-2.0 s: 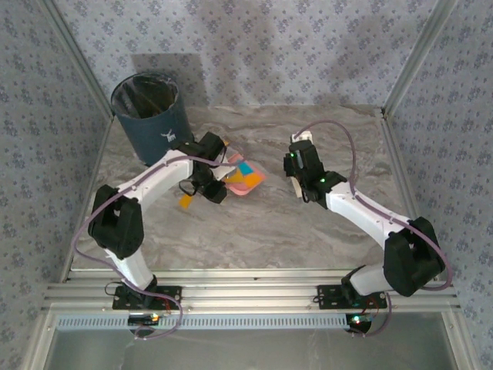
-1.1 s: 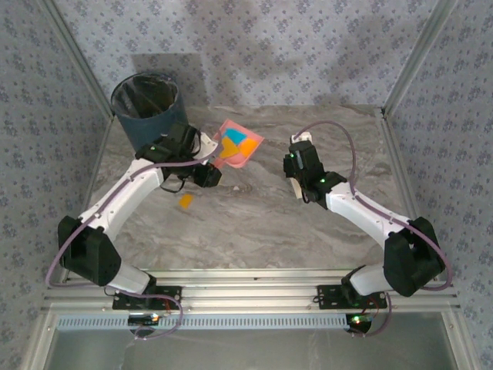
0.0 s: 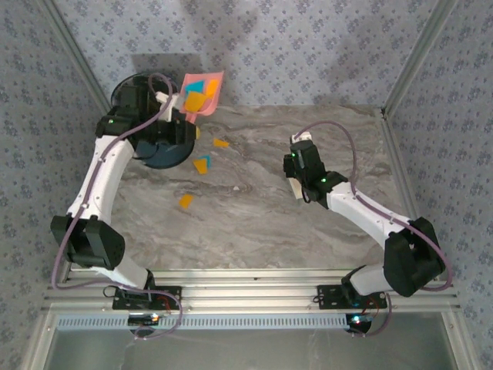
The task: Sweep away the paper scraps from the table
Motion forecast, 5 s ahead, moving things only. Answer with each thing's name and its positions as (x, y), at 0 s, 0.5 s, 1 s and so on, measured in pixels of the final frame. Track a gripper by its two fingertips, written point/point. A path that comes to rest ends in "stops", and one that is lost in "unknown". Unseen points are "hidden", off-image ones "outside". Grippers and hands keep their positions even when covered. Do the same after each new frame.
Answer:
pink dustpan: (201, 96) (181, 78) (169, 74) (165, 72) (160, 70) (156, 69) (157, 69) (156, 68) (153, 65) (154, 69) (157, 70)
blue paper scrap: (195, 87) (175, 75) (163, 74) (160, 75) (157, 76) (154, 77) (153, 77) hidden hidden hidden hidden
orange paper scrap: (194, 101) (178, 86) (168, 80) hidden hidden hidden hidden hidden hidden hidden hidden
orange paper scrap: (211, 88) (190, 69) (176, 63) hidden hidden hidden hidden hidden hidden hidden hidden
robot's left gripper: (194, 134)/(199, 134) (183, 116)/(187, 113) (178, 109)/(181, 105) (175, 108)/(176, 103) (173, 104)/(174, 98) (172, 98)/(172, 92) (173, 98)/(171, 92) (172, 96)/(170, 90) (172, 90)/(169, 84) (174, 93)/(170, 87) (176, 96)/(172, 90)

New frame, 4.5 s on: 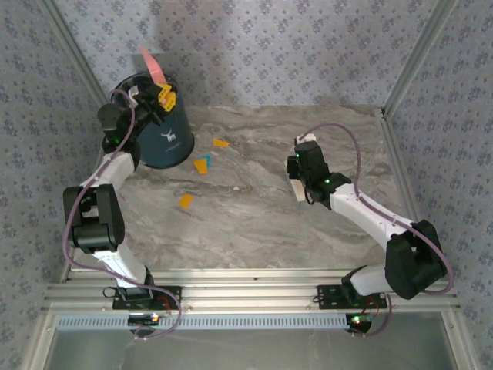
pink dustpan: (154, 69) (157, 70) (161, 71) (163, 73) (177, 99) (176, 114) stops
hand brush: (297, 181) (297, 182) (297, 182) (297, 183) (283, 177) (246, 162) (233, 156) (220, 150) (226, 151) (244, 159) (254, 162)
orange paper scrap: (200, 166) (200, 166) (200, 166) (200, 166) (200, 166) (200, 166) (200, 166) (200, 166) (209, 166) (224, 171) (238, 179)
orange paper scrap: (220, 143) (220, 143) (220, 143) (220, 143) (220, 143) (220, 143) (220, 143) (220, 143) (227, 143) (237, 143) (241, 143)
robot's left gripper: (174, 93)/(170, 87) (176, 96)/(172, 90) (178, 97)/(176, 90) (175, 109)/(177, 105) (176, 136)/(181, 135) (174, 150)/(180, 150) stops
robot's right gripper: (294, 159)/(300, 158) (294, 159)/(300, 158) (295, 160)/(301, 160) (295, 161)/(302, 161) (283, 157)/(290, 158) (258, 140)/(262, 142) (235, 127)/(239, 130) (230, 130)/(233, 134) (243, 139)/(246, 142) (262, 143)/(265, 147) (272, 147)/(277, 150)

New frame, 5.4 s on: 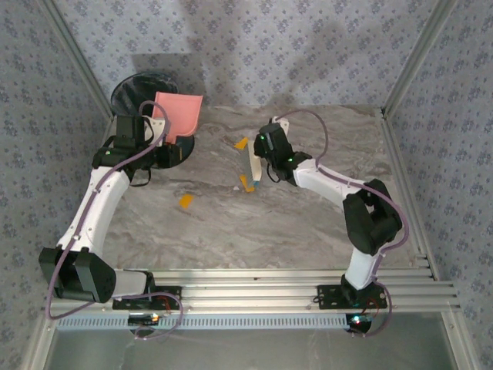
hand brush: (257, 159) (223, 165) (195, 187) (190, 195) (214, 185) (241, 174) (247, 167) (240, 153) (248, 153) (256, 152) (265, 156)
orange paper scrap: (186, 201) (186, 201) hidden hidden hidden hidden hidden (247, 174) (247, 175) (247, 175) (253, 180)
orange paper scrap: (247, 183) (247, 183) (247, 183) (247, 183) (248, 183) (249, 183) hidden (254, 181) (254, 182) (255, 182) (259, 186)
blue paper scrap: (253, 178) (253, 178) hidden hidden hidden (255, 178) (259, 176) (259, 176) (259, 176) (259, 176) (264, 178)
robot's right gripper: (261, 139)/(267, 140) (227, 137)/(232, 136) (195, 162)/(200, 161) (188, 171)/(192, 171) (215, 161)/(220, 162) (246, 149)/(251, 150) (251, 146)/(256, 147) (248, 128)/(253, 130) (255, 121)/(259, 125) (269, 129)/(272, 133) (285, 142)/(289, 147)

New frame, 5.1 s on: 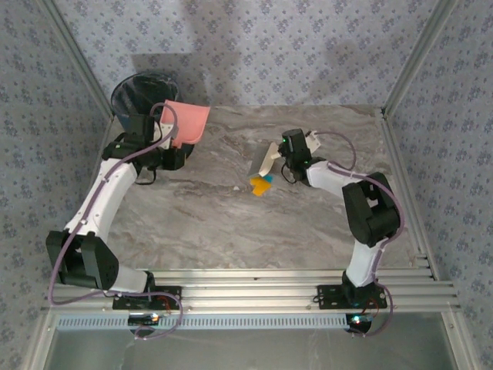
pink dustpan: (183, 125) (203, 138) (222, 168) (236, 198) (241, 210) (245, 206) (248, 201) stops
hand brush: (267, 159) (265, 154) (285, 145) (288, 149) (276, 152) (269, 160) (266, 169) (264, 176) (262, 179) (268, 176) (269, 178)
orange paper scrap: (257, 182) (257, 181) (257, 181) (257, 181) (257, 181) (257, 181) (257, 184) (255, 190) (251, 194) stops
orange paper scrap: (261, 187) (263, 189) (263, 189) (263, 189) (263, 189) (263, 189) (264, 190) (263, 195) (258, 200) stops
orange paper scrap: hidden hidden (260, 160) (260, 160) (260, 160) (260, 165) (260, 169) hidden (251, 187) stops
blue paper scrap: (267, 180) (268, 180) (268, 180) (268, 180) (268, 180) (268, 180) (268, 181) (266, 186) (261, 192) hidden hidden
robot's left gripper: (176, 159)/(182, 159) (189, 169)/(195, 170) (199, 191)/(205, 194) (208, 217)/(214, 220) (212, 226)/(218, 229) (218, 226)/(223, 229) (220, 220)/(226, 223) (222, 217)/(227, 220) stops
robot's right gripper: (287, 145)/(290, 149) (283, 134)/(287, 138) (287, 123)/(293, 123) (278, 131)/(283, 128) (263, 134)/(268, 130) (256, 147)/(261, 143) (255, 156)/(259, 152) (252, 160)/(257, 156) (249, 165)/(253, 161) (261, 156)/(266, 153) (260, 160)/(266, 157)

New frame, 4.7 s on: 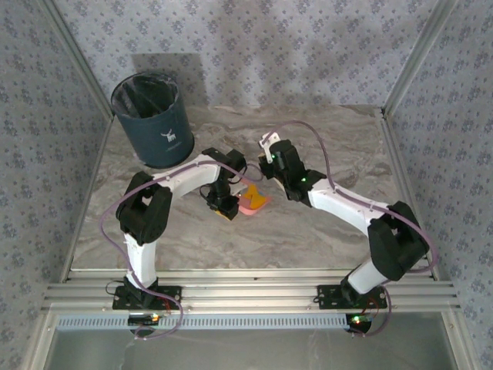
pink dustpan: (249, 197) (249, 197) (249, 197) (248, 196) (248, 174) (243, 146) (224, 113) (197, 92) (177, 79) (164, 77) (162, 76)
hand brush: (274, 173) (265, 180) (260, 183) (277, 178) (296, 177) (297, 189) (299, 191) stops
orange paper scrap: (249, 195) (249, 195) (249, 195) (249, 193) (248, 173) (242, 143) (218, 119) (190, 102) (172, 91) (161, 90) (159, 90)
orange paper scrap: (257, 201) (257, 201) (257, 202) (256, 200) (256, 180) (252, 150) (229, 117) (202, 95) (181, 81) (166, 80) (163, 82)
orange paper scrap: (252, 190) (252, 190) (251, 191) (250, 190) (247, 166) (243, 137) (217, 115) (190, 99) (171, 89) (160, 90) hidden
blue paper scrap: hidden hidden hidden hidden (257, 170) (253, 139) (228, 107) (198, 87) (177, 76) (162, 78) (157, 81)
robot's left gripper: (224, 216)/(229, 219) (224, 217)/(229, 220) (224, 217)/(229, 220) (223, 215)/(228, 218) (222, 199)/(228, 202) (221, 174)/(226, 176) (210, 147)/(216, 148) (193, 127)/(199, 126) (184, 115)/(188, 112) (177, 111)/(180, 107) (177, 109)/(178, 104)
robot's right gripper: (264, 155)/(270, 153) (256, 163)/(261, 160) (255, 163)/(260, 161) (271, 160)/(277, 157) (293, 158)/(299, 157) (296, 170)/(302, 169) (297, 173)/(303, 171) stops

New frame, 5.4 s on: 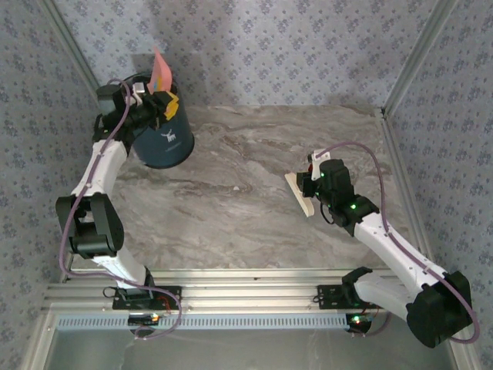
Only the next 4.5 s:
pink dustpan: (159, 76) (157, 71) (157, 66) (158, 68) (156, 71) (157, 74) (160, 73) (159, 69) (179, 87) (206, 112)
robot's left gripper: (177, 105)/(177, 99) (176, 99)/(174, 92) (176, 91)/(173, 84) (179, 90)/(175, 84) (178, 91)/(174, 85) (180, 94)/(175, 88) (182, 96)/(178, 90) (181, 100)/(182, 94) (190, 125)/(194, 121) (201, 148)/(207, 148)

